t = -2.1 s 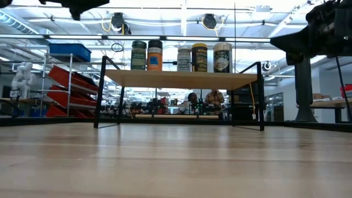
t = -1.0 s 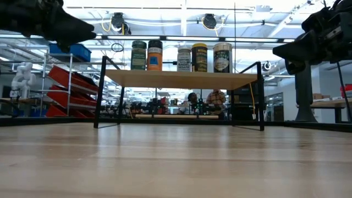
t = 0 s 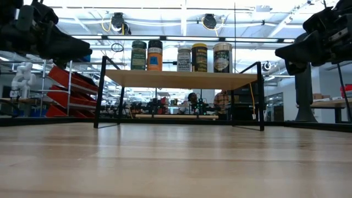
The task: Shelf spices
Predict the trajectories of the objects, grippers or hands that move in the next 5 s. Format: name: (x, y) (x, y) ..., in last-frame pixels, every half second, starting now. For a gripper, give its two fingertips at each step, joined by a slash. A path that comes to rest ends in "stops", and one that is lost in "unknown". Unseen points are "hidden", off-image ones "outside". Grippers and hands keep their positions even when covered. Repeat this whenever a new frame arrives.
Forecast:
robot's left gripper: (93, 52)/(90, 47) (93, 51)/(90, 46) (93, 52)/(92, 48) (91, 46)/(86, 40) (92, 46)/(87, 41) (92, 47)/(88, 42) (92, 47)/(88, 42) (91, 45)/(90, 45) stops
robot's right gripper: (275, 53)/(275, 53) (274, 44)/(274, 44) (272, 46)/(272, 46) (273, 46)/(273, 46) (280, 42)/(280, 42) (282, 43)/(282, 43) stops

